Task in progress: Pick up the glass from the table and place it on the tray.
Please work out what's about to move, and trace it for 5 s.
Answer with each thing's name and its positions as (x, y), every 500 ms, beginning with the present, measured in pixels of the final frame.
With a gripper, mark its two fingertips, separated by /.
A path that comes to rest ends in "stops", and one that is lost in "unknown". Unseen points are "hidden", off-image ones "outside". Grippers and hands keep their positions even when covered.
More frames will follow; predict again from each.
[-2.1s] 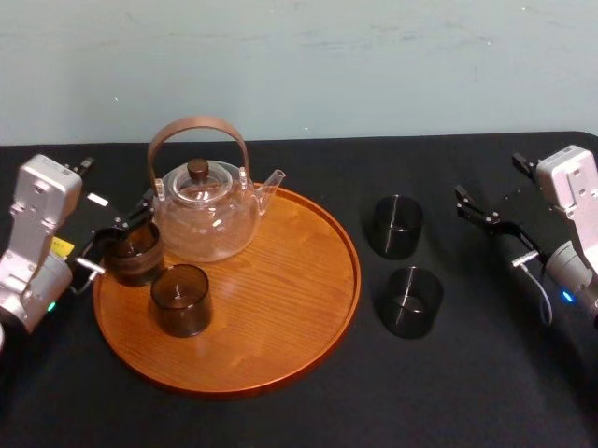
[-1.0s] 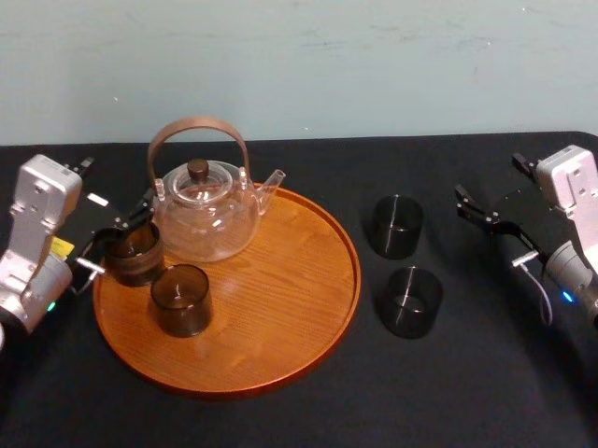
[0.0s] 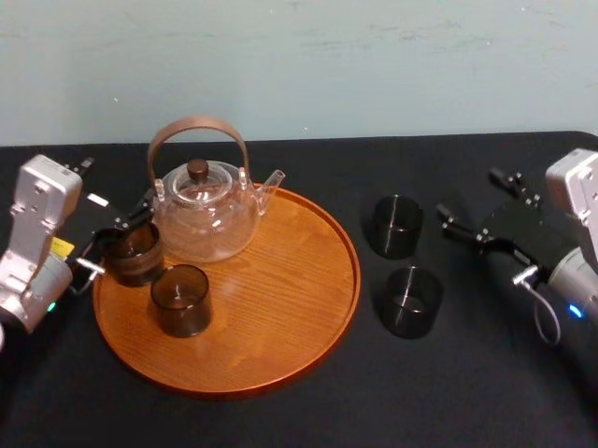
smoky glass cup: (411, 302) (411, 302) (411, 302) (411, 302) (411, 302) (411, 301) (411, 300) (411, 300) (411, 300) (408, 291) (384, 273)
robot's right gripper: (440, 201)/(489, 170) (406, 261)/(449, 221) (397, 290)/(438, 250) (410, 299)/(452, 260) (414, 305)/(456, 270) (405, 307)/(444, 273) (394, 303)/(432, 270) (384, 303)/(422, 269) (386, 301)/(421, 270) (386, 299)/(421, 269) (364, 276)/(397, 238)

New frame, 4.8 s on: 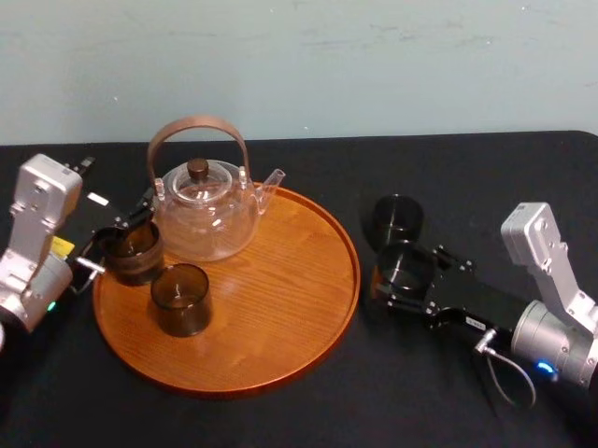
smoky glass cup: (404, 277) (354, 268) (325, 276) (297, 284) (279, 291) (279, 294) (278, 298) (277, 302) stops
robot's right gripper: (377, 280)/(411, 246) (326, 277)/(358, 235) (270, 286)/(300, 242) (255, 295)/(285, 251) (252, 304)/(281, 262) (252, 305)/(281, 263) (252, 307)/(283, 260) (257, 288)/(290, 240) (289, 255)/(324, 204) (322, 290)/(356, 238) (384, 276)/(422, 233)

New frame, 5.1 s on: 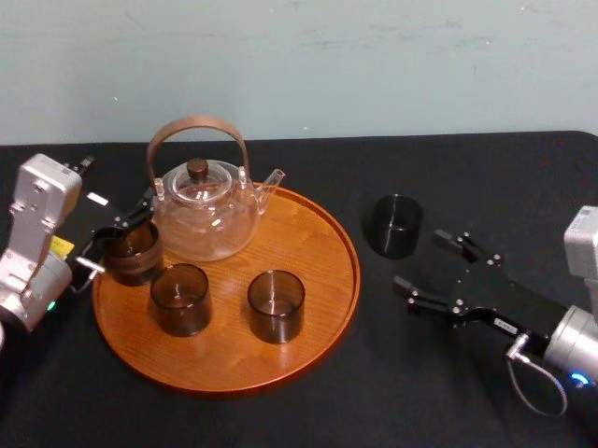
robot's right gripper: (396, 273)/(435, 232) (419, 253)/(461, 219) (421, 232)/(463, 206) (407, 228)/(447, 203) (392, 225)/(431, 200) (384, 229)/(422, 207) (385, 228)/(424, 206) (387, 228)/(426, 207) (377, 227)/(415, 206) (368, 228)/(405, 206) (370, 226)/(403, 206)

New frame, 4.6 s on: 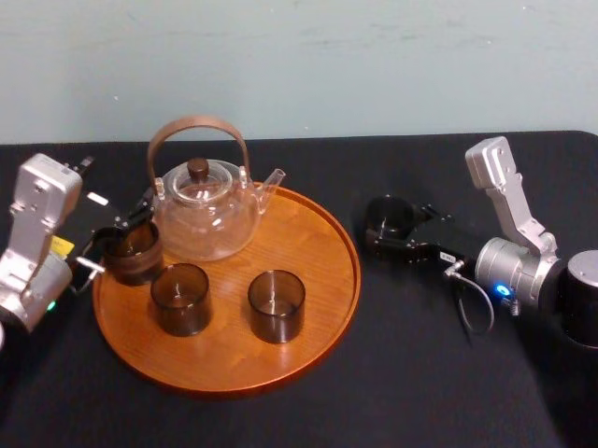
smoky glass cup: (388, 228) (388, 228) (388, 228) (378, 222) (354, 208) (309, 205) (298, 216) (297, 224) (298, 230) (297, 235) (297, 236)
robot's right gripper: (368, 228)/(405, 206) (370, 226)/(403, 206) (370, 226)/(403, 206) (368, 223)/(401, 202) (347, 207)/(379, 182) (291, 208)/(320, 181) (280, 218)/(309, 190) (280, 232)/(309, 205) (281, 233)/(309, 206) (280, 234)/(311, 204) (282, 219)/(314, 187)

